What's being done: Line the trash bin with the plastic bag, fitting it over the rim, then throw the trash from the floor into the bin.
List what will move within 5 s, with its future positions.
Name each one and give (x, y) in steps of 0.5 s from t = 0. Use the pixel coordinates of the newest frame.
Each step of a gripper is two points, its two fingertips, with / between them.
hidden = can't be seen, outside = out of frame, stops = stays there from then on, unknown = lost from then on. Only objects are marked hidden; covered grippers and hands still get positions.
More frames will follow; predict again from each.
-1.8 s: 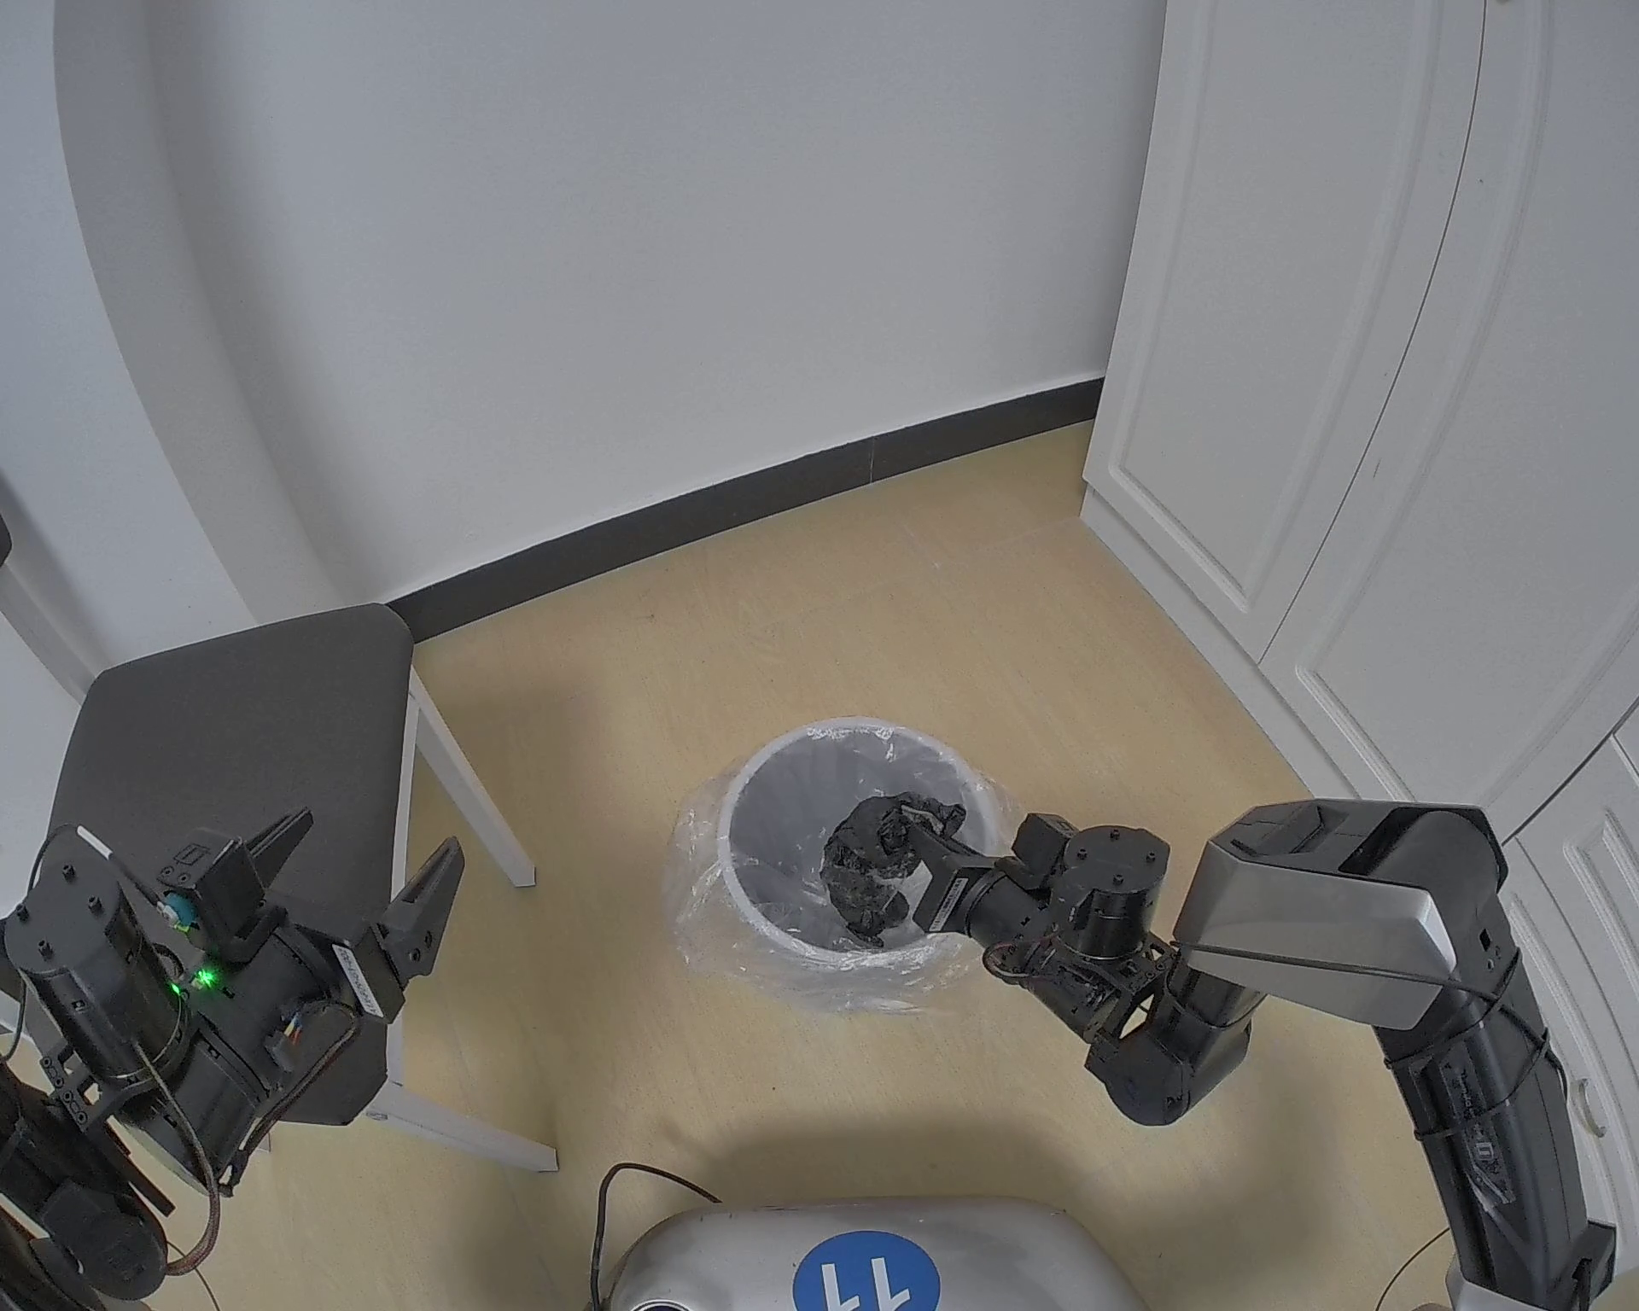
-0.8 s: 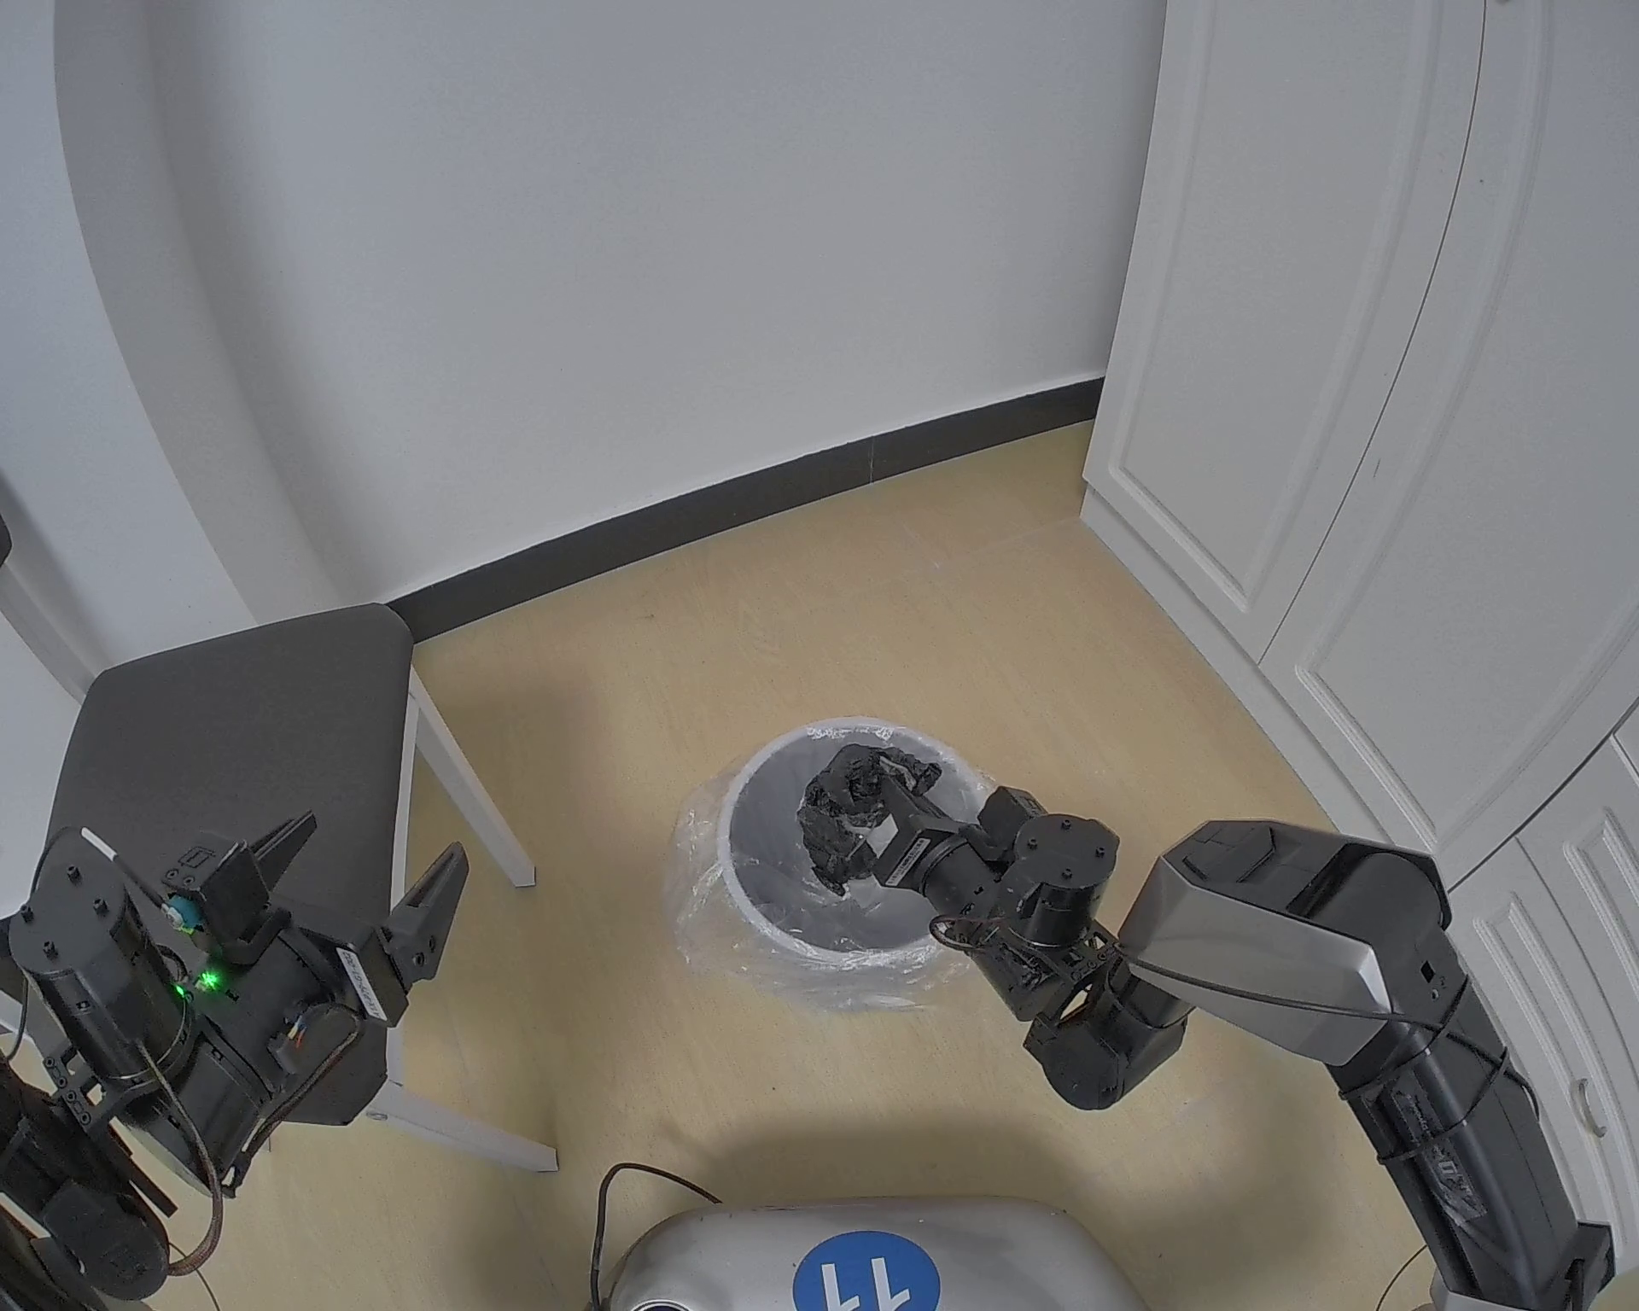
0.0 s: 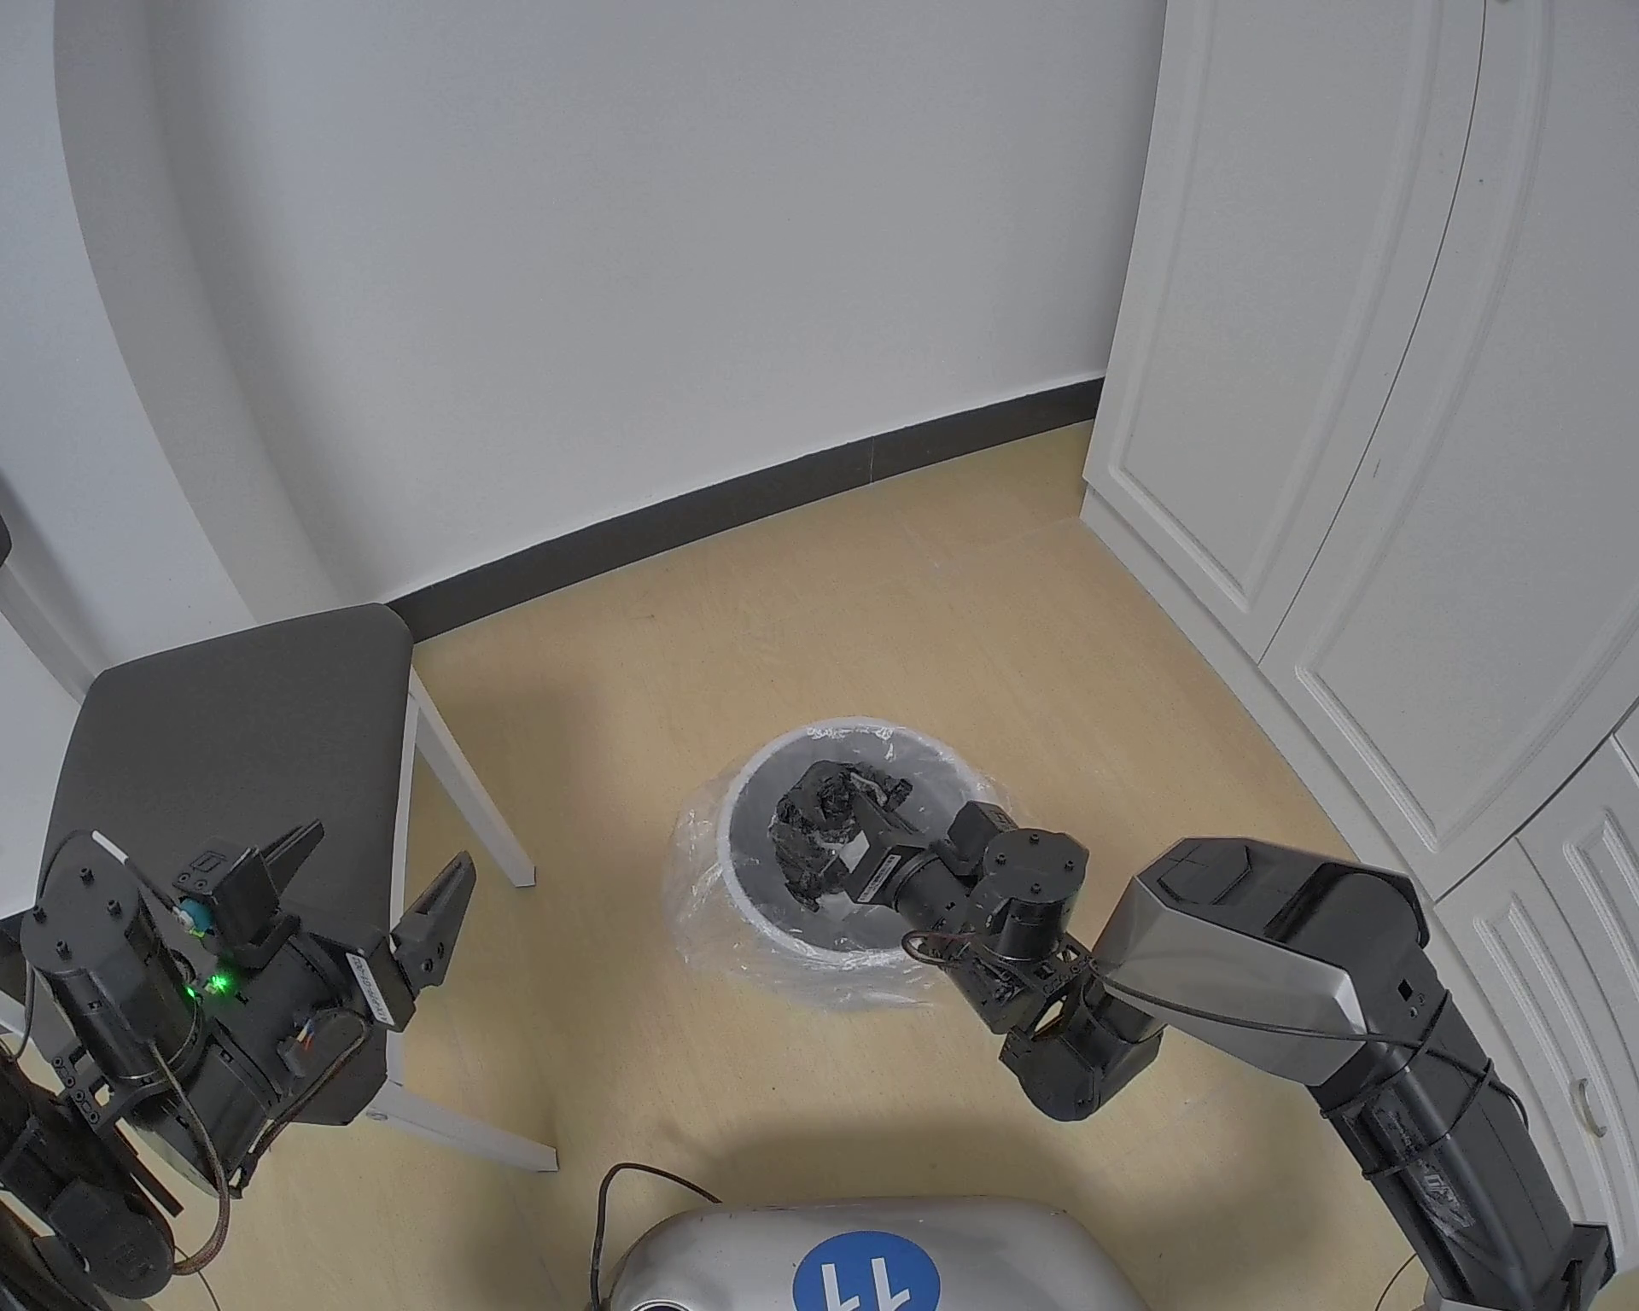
crumpled black plastic bag: (827, 824) (858, 831) (889, 837) (886, 845) (878, 835) (851, 877) (792, 901) (794, 898) (794, 881) stops
robot's right gripper: (860, 799)/(865, 800) (867, 798)/(872, 799) (821, 790)/(914, 806) (819, 808)/(916, 813) (812, 797)/(909, 803) (789, 856)/(893, 842) (774, 853)/(873, 801) (778, 840)/(881, 788) (815, 812)/(927, 757) (865, 738)/(990, 687) (1058, 625)/(1184, 611)

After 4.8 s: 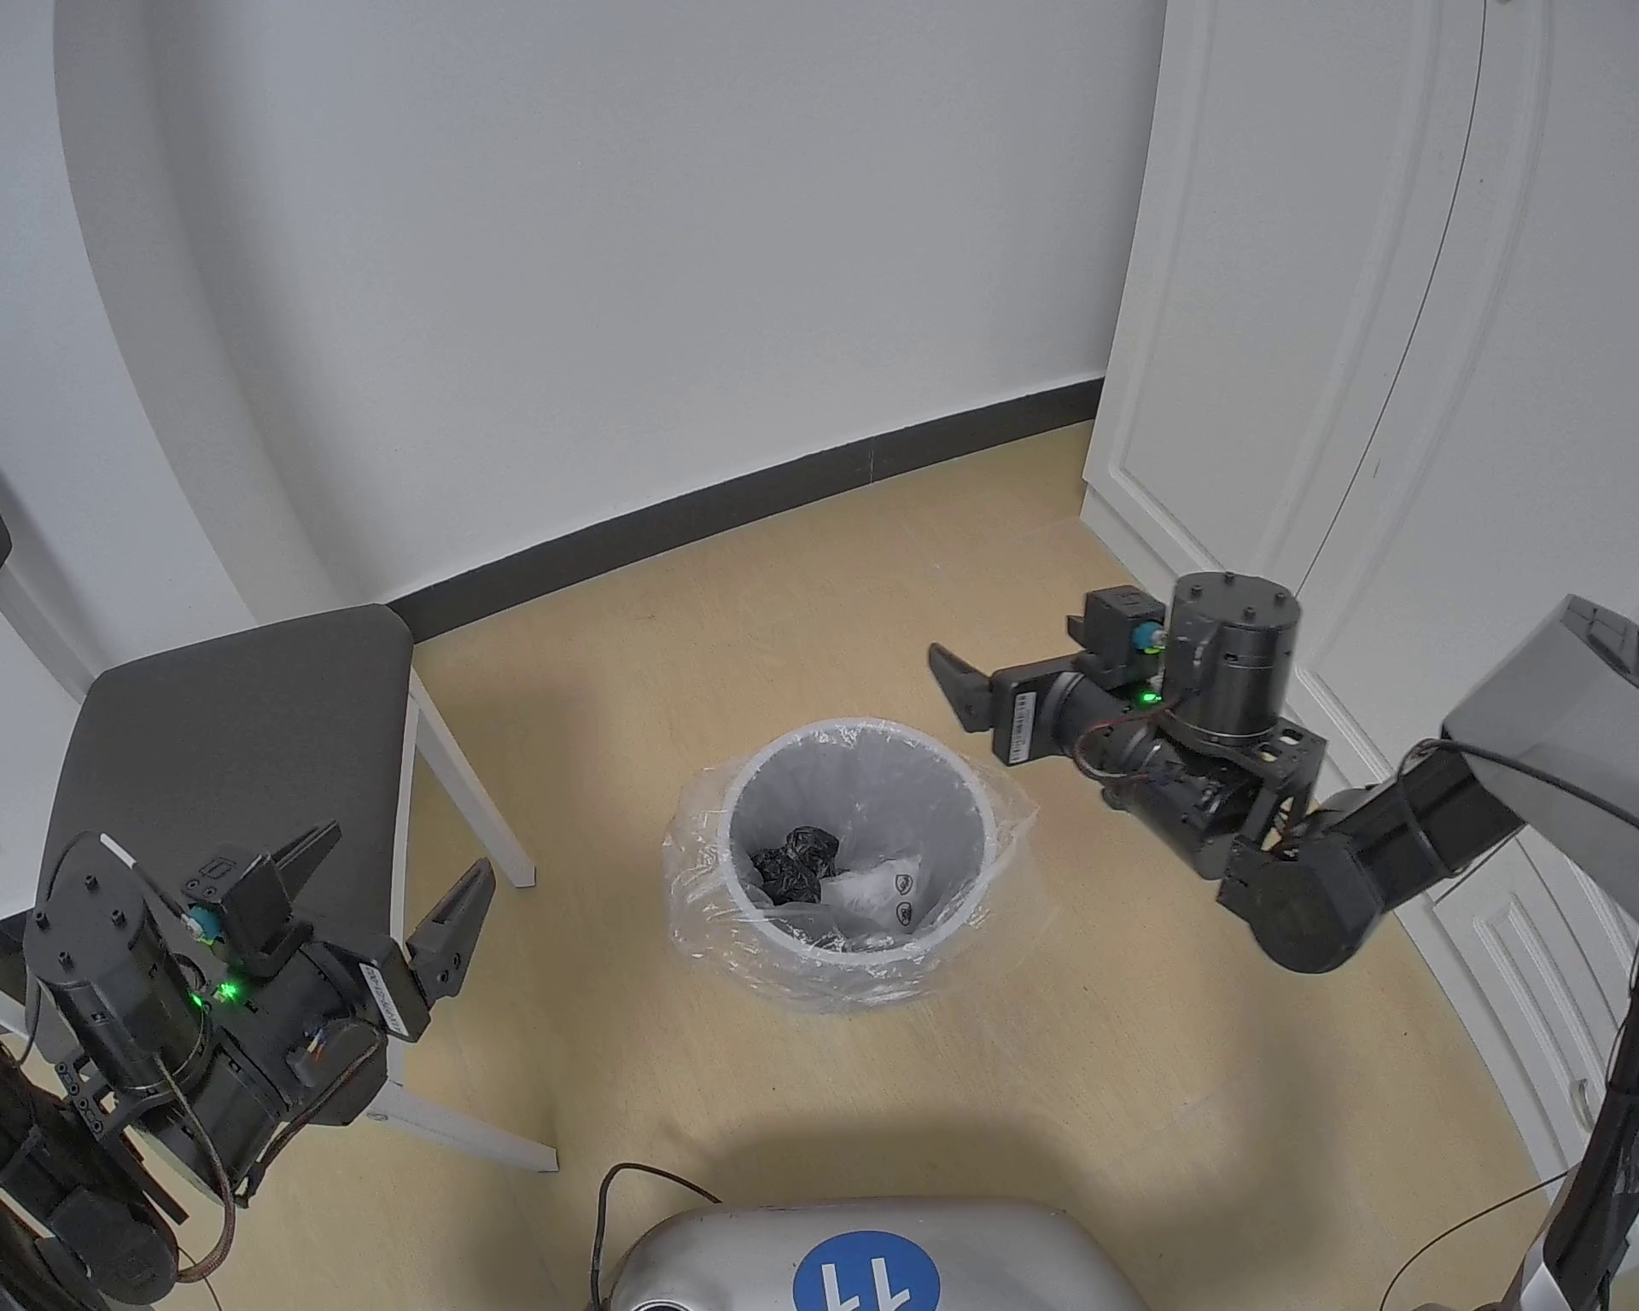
robot's left gripper: (335, 832)/(481, 868) (246, 755)/(387, 777) (53, 682)/(179, 691) outside/(114, 807) outside outside outside outside/(20, 1029) (43, 1086)/(149, 1126) (73, 1098)/(192, 1161) (74, 1099)/(194, 1163)
robot's right gripper: (940, 649)/(1071, 623) (1245, 562)/(1362, 569) (1438, 527)/(1538, 553) (1610, 569)/outside outside outside outside outside outside (1576, 1066)/outside (1525, 1121)/(1608, 1047)

